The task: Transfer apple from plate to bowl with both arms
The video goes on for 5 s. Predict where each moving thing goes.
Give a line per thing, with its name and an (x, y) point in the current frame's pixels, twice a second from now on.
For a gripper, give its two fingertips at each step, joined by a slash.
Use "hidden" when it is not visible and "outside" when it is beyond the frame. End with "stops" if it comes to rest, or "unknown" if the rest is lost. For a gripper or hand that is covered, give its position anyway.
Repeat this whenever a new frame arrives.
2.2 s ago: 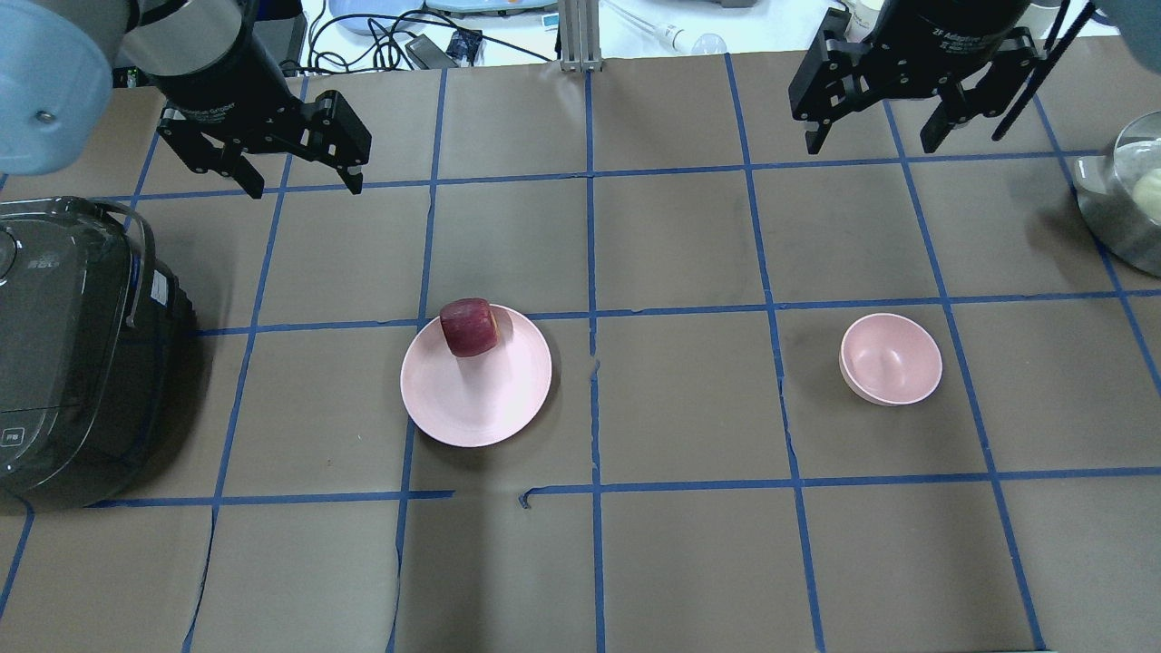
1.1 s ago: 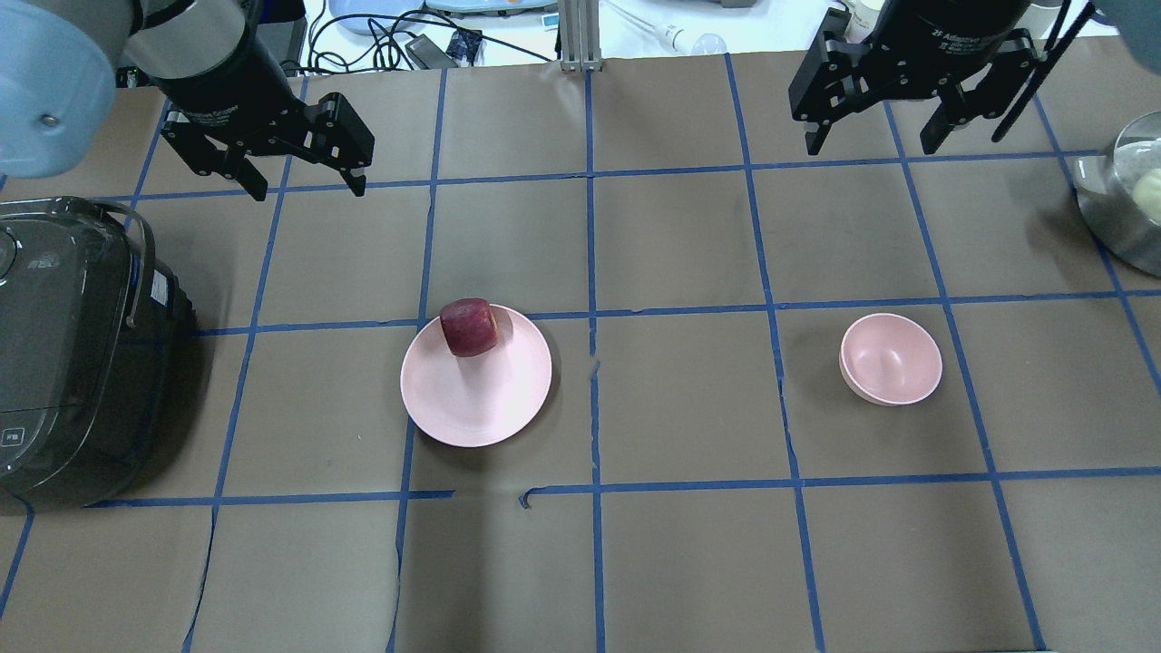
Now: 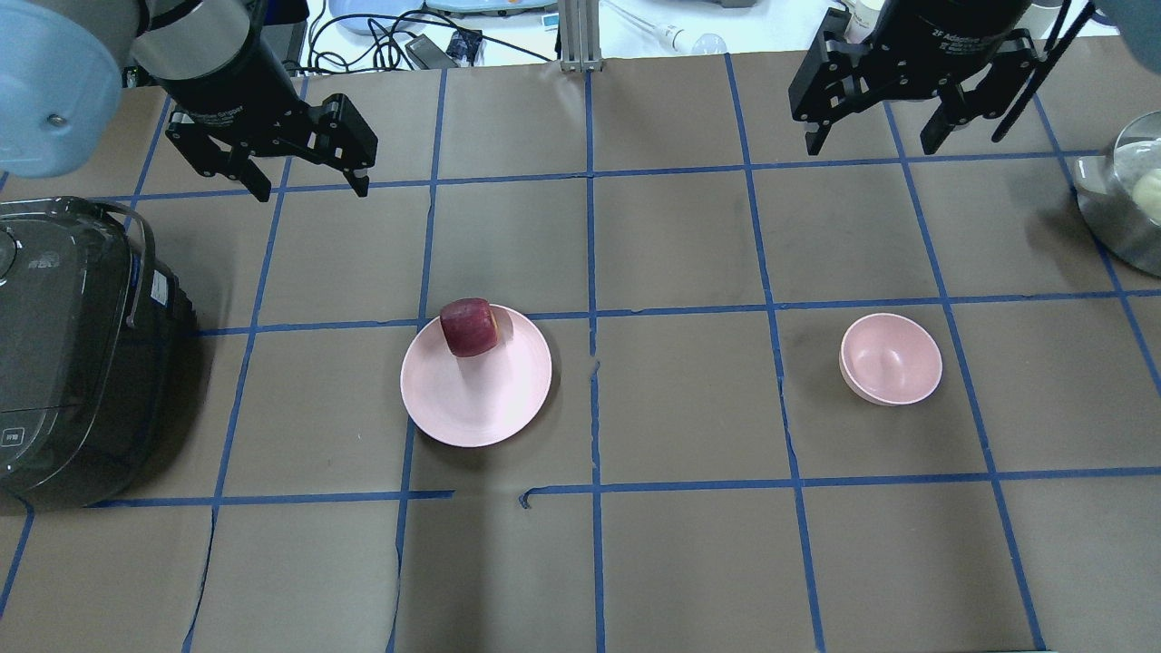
dark red apple: (468, 326) (468, 326) (468, 326) (468, 326) (468, 326) (468, 327) (470, 328) (477, 327) (476, 308) (489, 273) (504, 256)
small pink bowl: (891, 359) (891, 359) (891, 359) (891, 359) (891, 359) (891, 359) (890, 359) (885, 359) (879, 353) (860, 326) (800, 316)
robot's left gripper: (272, 194)/(362, 189) (274, 195)/(364, 188) (300, 206)/(386, 190) (389, 280)/(460, 256) (420, 312)/(485, 289) (433, 333)/(495, 313) (448, 340)/(503, 323) (459, 335)/(504, 322) (457, 317)/(503, 304) (469, 278)/(522, 270) (492, 267)/(549, 262)
robot's right gripper: (817, 144)/(922, 144) (817, 145)/(922, 145) (817, 145)/(922, 146) (822, 146)/(927, 146) (910, 157)/(1015, 156) (943, 250)/(1029, 252) (918, 323)/(986, 327) (922, 350)/(938, 350) (928, 351)/(931, 351) (910, 322)/(913, 322) (790, 322)/(793, 322)

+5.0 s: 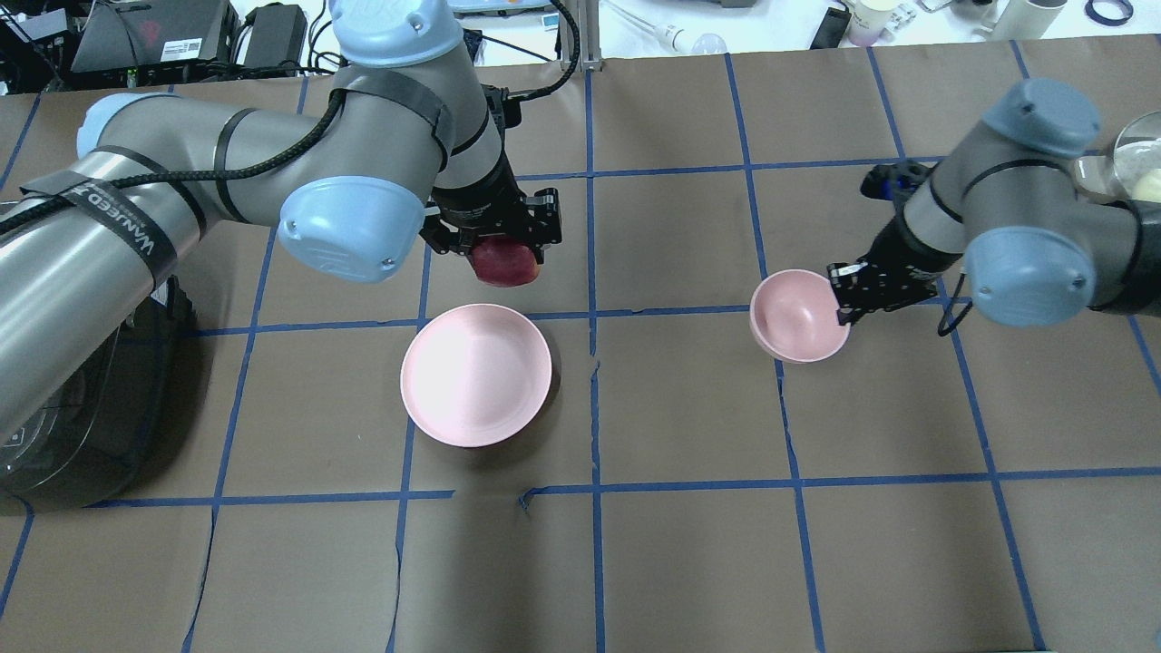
dark red apple: (504, 256) (553, 277) (602, 297) (650, 318) (680, 344) (684, 360) stops
small pink bowl: (800, 316) (761, 330) (722, 345) (684, 359) stops
robot's left gripper: (492, 267)/(549, 262) (507, 281)/(564, 274) (554, 296)/(610, 289) (624, 321)/(678, 312) (656, 348)/(707, 338) (658, 366)/(709, 356) (652, 353)/(720, 340) (622, 319)/(693, 309) (511, 267)/(587, 258) (368, 215)/(453, 201) (300, 178)/(393, 165)
robot's right gripper: (790, 322)/(793, 322) (736, 351)/(739, 351) (744, 318)/(790, 322) (844, 267)/(923, 276) (915, 202)/(1019, 211) (913, 180)/(1023, 185) (802, 191)/(905, 186) (795, 176)/(897, 171) (798, 153)/(901, 160) stops

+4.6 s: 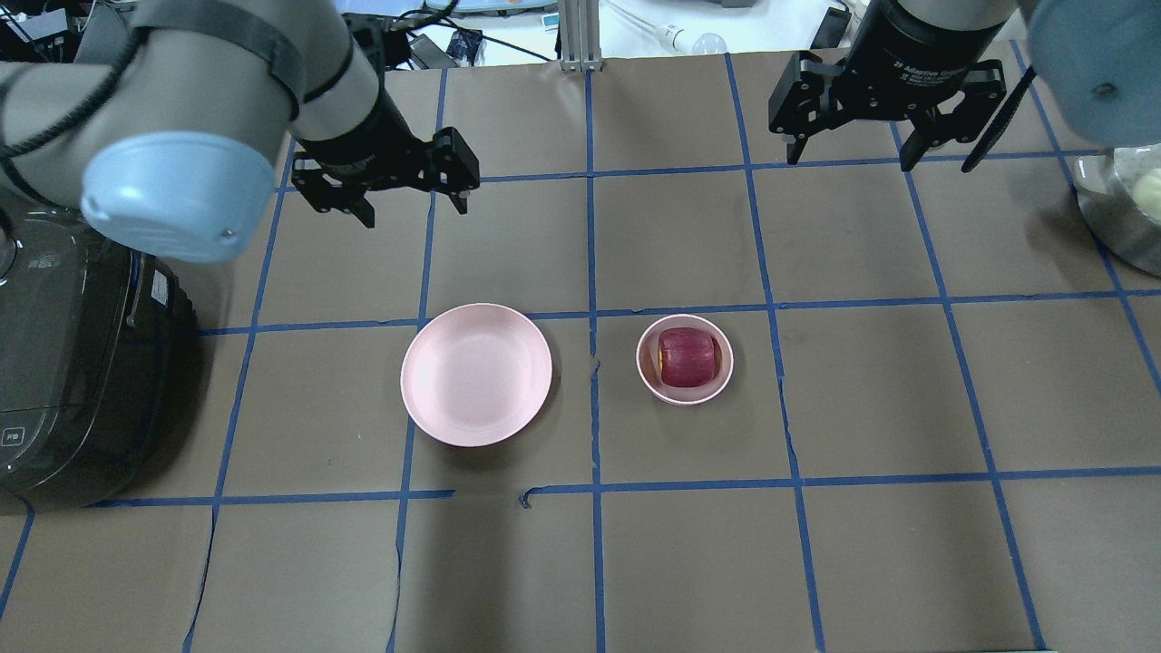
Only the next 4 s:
robot's left gripper: (346, 203)/(434, 189) (298, 177)/(391, 165) (295, 205)/(390, 195) (290, 200)/(385, 190) (289, 197)/(383, 186) (284, 191)/(379, 184) (267, 187)/(362, 180) stops

